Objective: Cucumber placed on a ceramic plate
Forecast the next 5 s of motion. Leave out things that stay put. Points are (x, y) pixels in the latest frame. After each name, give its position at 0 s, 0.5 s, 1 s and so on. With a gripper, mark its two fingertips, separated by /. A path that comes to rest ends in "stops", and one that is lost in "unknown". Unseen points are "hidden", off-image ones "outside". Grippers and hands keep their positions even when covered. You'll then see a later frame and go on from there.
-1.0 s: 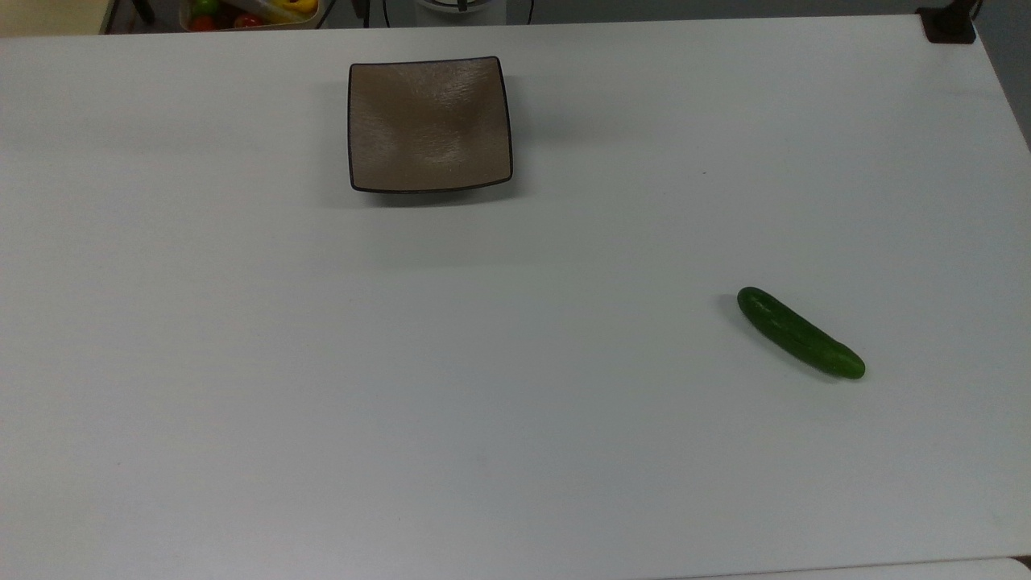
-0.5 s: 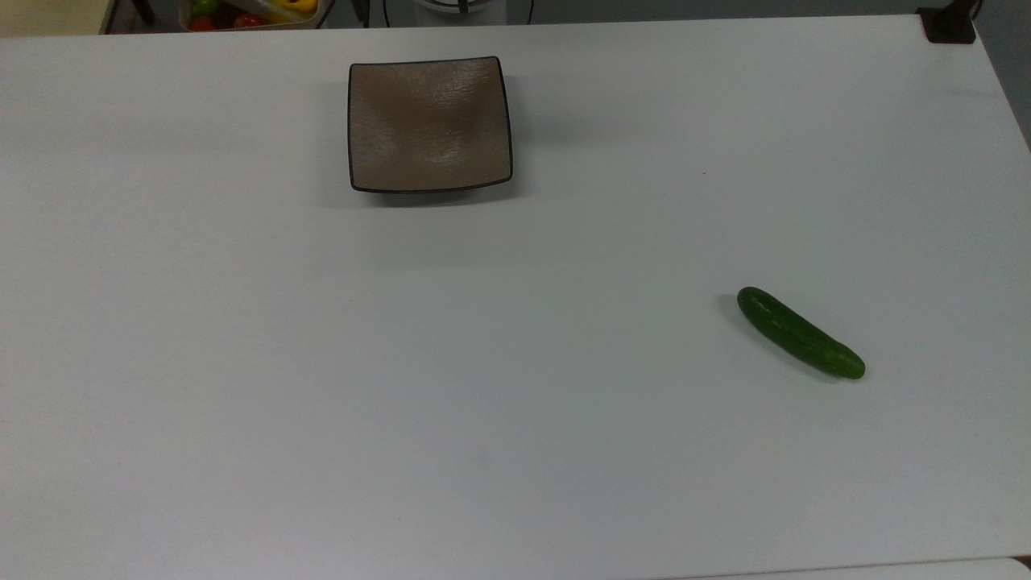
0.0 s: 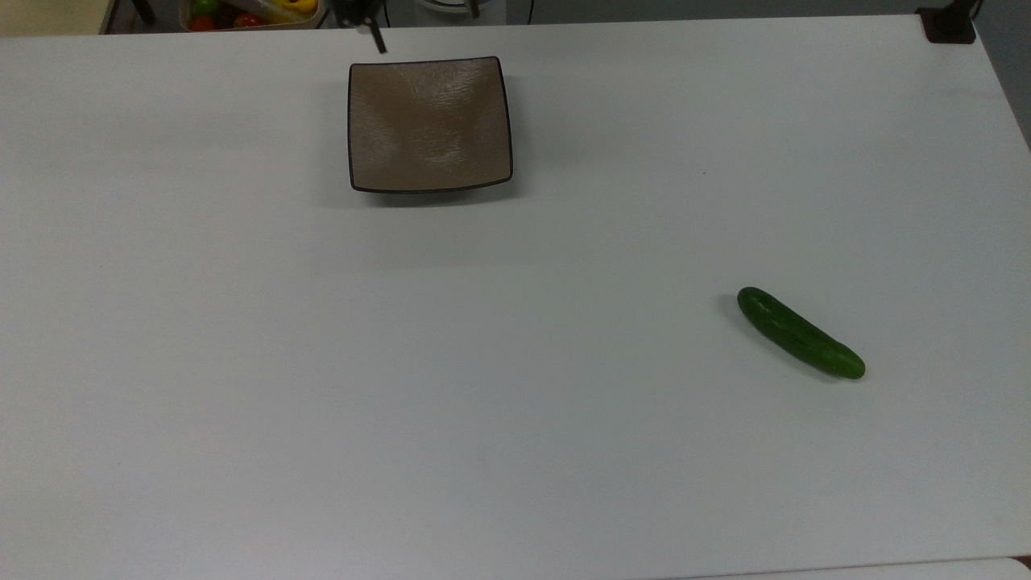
green cucumber: (801, 333) (801, 333) (801, 333) (801, 333) (801, 333) (801, 333) (801, 335) (804, 331) (793, 279) (668, 156) (535, 77)
gripper: (390, 45)/(474, 15) (538, 115)/(611, 74) (682, 207)/(750, 165) (741, 290)/(800, 250) (753, 331)/(805, 293) (761, 342)/(812, 307) (773, 342)/(798, 325) (778, 340)/(801, 325) (768, 289)/(797, 276) (636, 150)/(674, 143) (497, 40)/(534, 39)

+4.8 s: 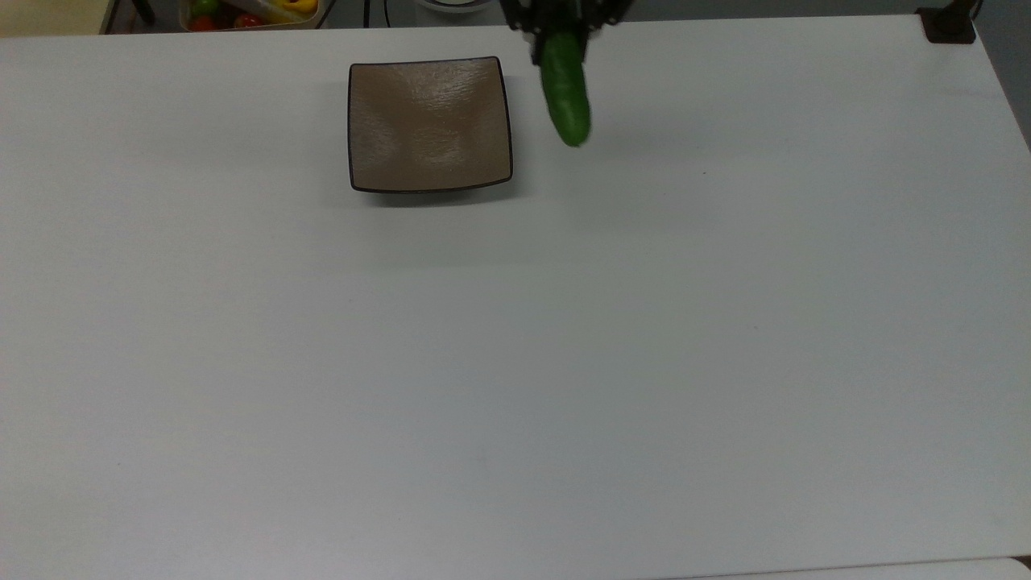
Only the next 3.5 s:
green cucumber: (562, 74) (481, 83) (442, 120) (430, 125) stops
gripper: (536, 57)/(574, 56) (452, 47)/(485, 48) (424, 106)/(454, 107) (414, 110)/(443, 111) (406, 99)/(449, 102) (384, 65)/(456, 72) outside outside

